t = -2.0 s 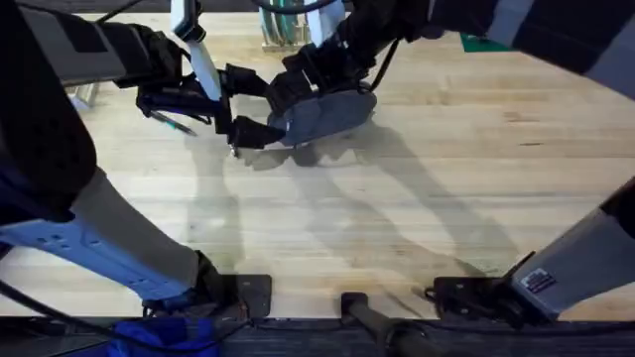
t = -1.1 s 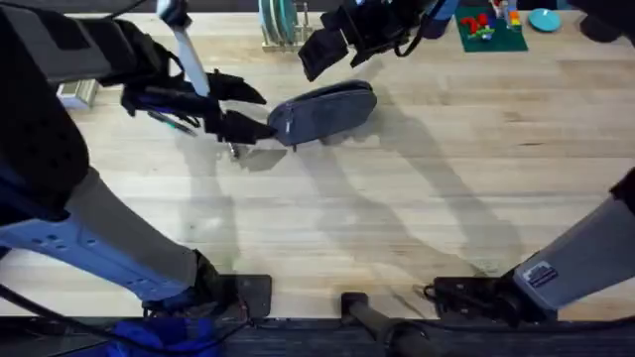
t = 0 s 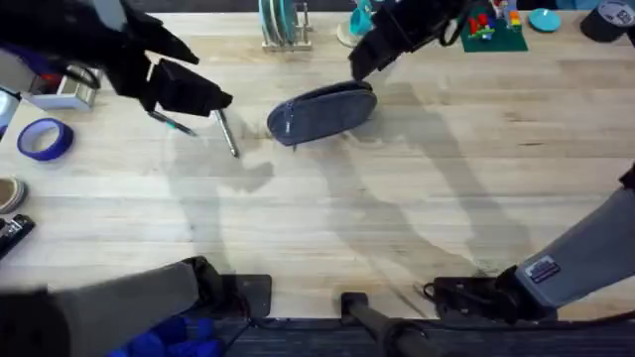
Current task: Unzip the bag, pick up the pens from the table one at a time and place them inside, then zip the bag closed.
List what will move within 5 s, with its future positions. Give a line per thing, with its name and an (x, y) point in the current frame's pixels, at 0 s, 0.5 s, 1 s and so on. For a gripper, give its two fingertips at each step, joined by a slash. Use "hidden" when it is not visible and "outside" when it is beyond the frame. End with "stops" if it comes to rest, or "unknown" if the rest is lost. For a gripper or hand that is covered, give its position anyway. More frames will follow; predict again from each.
robot's left gripper: (199, 61)/(230, 92) (181, 64)/(224, 104) stops
robot's right gripper: (358, 76)/(377, 65) (377, 66)/(377, 66) (377, 66)/(377, 66) (376, 63)/(376, 63) (375, 62)/(375, 62) (370, 63)/(370, 62) (360, 77)/(360, 77) (354, 91)/(354, 91) (346, 104)/(346, 104) (352, 120)/(340, 87) (352, 121)/(340, 86)

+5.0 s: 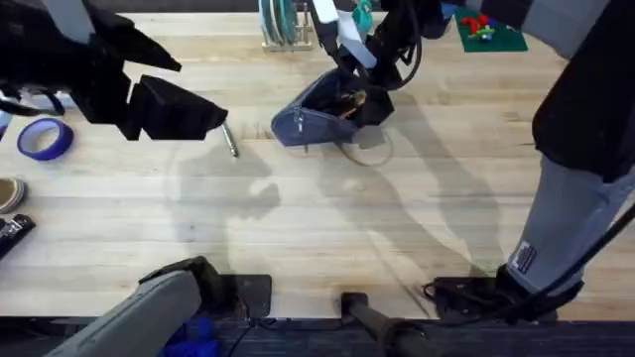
robot's left gripper: (181, 67)/(223, 106) (181, 67)/(223, 106) (181, 67)/(223, 106) (181, 67)/(223, 106) (181, 67)/(223, 106) (183, 74)/(225, 111) (183, 76)/(226, 109) (167, 82)/(216, 103) (193, 72)/(237, 84) (187, 59)/(233, 60) (145, 78)/(199, 60)
robot's right gripper: (352, 121)/(340, 86) (351, 120)/(340, 84) (350, 98)/(343, 54) (359, 82)/(355, 29) (374, 71)/(393, 26) (390, 46)/(424, 3) (400, 79)/(437, 47) (399, 90)/(436, 61) stops

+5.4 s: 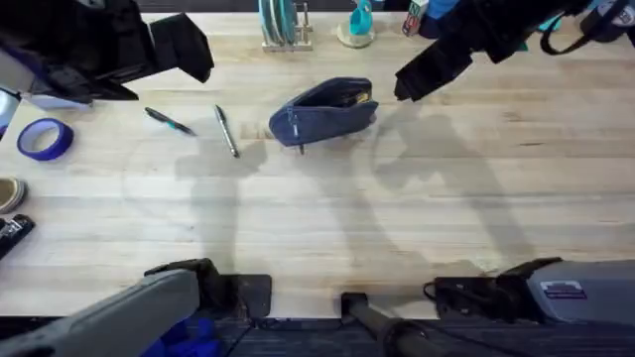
silver pen: (226, 131) (226, 131) (226, 131) (226, 131) (226, 131) (226, 131) (219, 133) (218, 129) (220, 105) (224, 68) (236, 38)
robot's left gripper: (136, 93)/(197, 74) (160, 107)/(212, 86) (187, 122)/(229, 104) (197, 132)/(236, 114) (204, 143)/(241, 127) (205, 143)/(236, 130) (221, 135)/(222, 135) (222, 135)/(222, 135) (211, 107)/(212, 107) (205, 74)/(205, 74) (233, 42)/(233, 42)

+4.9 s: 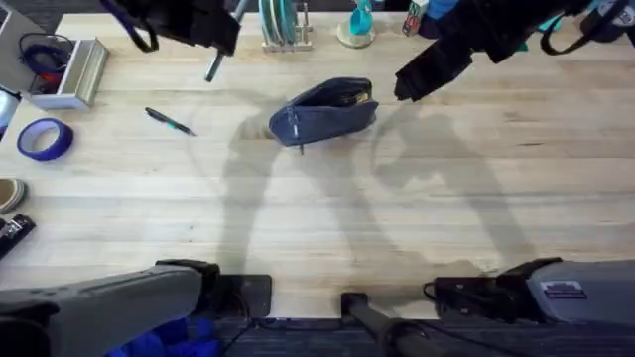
silver pen: (227, 39) (273, 36) (310, 43) (336, 57) (341, 71) (338, 89) (335, 93) (334, 94) (333, 96) stops
robot's left gripper: (224, 44)/(224, 44) (269, 44)/(269, 44) (304, 45)/(304, 45) (330, 63)/(330, 63) (335, 73)/(335, 73) (333, 87)/(333, 87) (331, 91)/(331, 91) (329, 94)/(329, 94) (327, 92)/(327, 92) (316, 78)/(338, 107) (316, 77)/(338, 107)

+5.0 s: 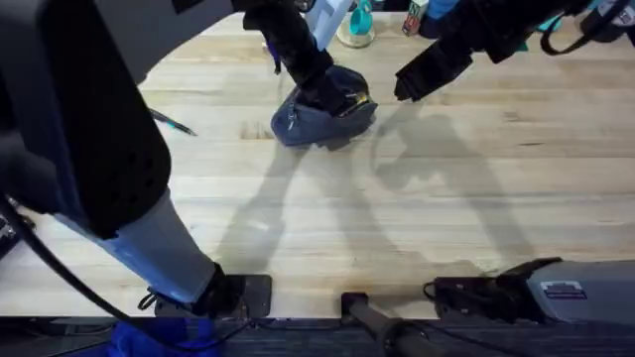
robot's left gripper: (316, 77)/(338, 107) (305, 32)/(335, 65) (281, 27)/(321, 54) (227, 22)/(277, 36) (185, 26)/(244, 31) (159, 46)/(220, 42) (133, 96)/(187, 75) (130, 130)/(170, 97) (138, 136)/(168, 101) (145, 135)/(172, 101) (155, 142)/(181, 111)

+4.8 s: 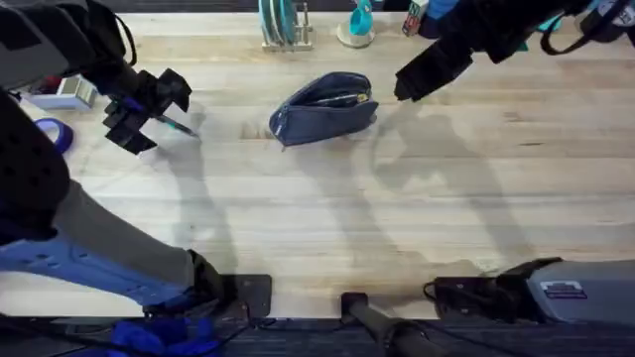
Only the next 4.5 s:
black and teal pen: (171, 122) (171, 122) (168, 121) (166, 120) (164, 119) (163, 121) (143, 105) (138, 77) (185, 41) (242, 14)
robot's left gripper: (154, 141)/(180, 110) (155, 143)/(180, 112) (160, 137)/(172, 122) (168, 125)/(169, 125) (169, 125)/(169, 125) (167, 126)/(167, 126) (142, 104)/(142, 104) (133, 71)/(133, 71) (182, 29)/(182, 29) outside

